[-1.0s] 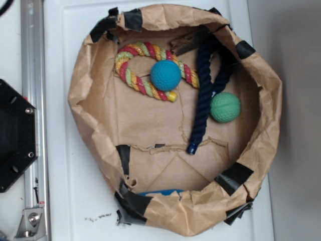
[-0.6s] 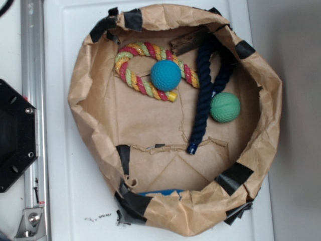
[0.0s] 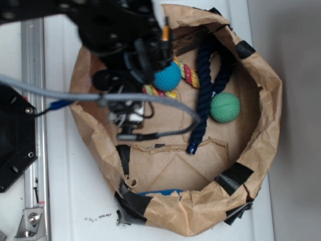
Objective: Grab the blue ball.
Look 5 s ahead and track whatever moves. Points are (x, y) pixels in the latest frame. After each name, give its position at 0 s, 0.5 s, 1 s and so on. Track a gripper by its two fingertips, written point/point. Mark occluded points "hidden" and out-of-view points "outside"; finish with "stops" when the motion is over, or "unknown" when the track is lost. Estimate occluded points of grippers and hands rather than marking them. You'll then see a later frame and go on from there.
blue ball: (166, 75) hidden hidden hidden hidden hidden (171, 78) hidden (174, 70) (167, 82) hidden
robot's right gripper: (136, 46)/(135, 102) (170, 72)/(153, 114) (179, 69)/(166, 94) (167, 66)/(163, 79) (168, 68)/(162, 85) (164, 50)/(151, 90) (168, 45)/(153, 86) (178, 46)/(165, 84) (174, 51)/(167, 75) (144, 71)/(144, 98) (150, 88)/(158, 113)

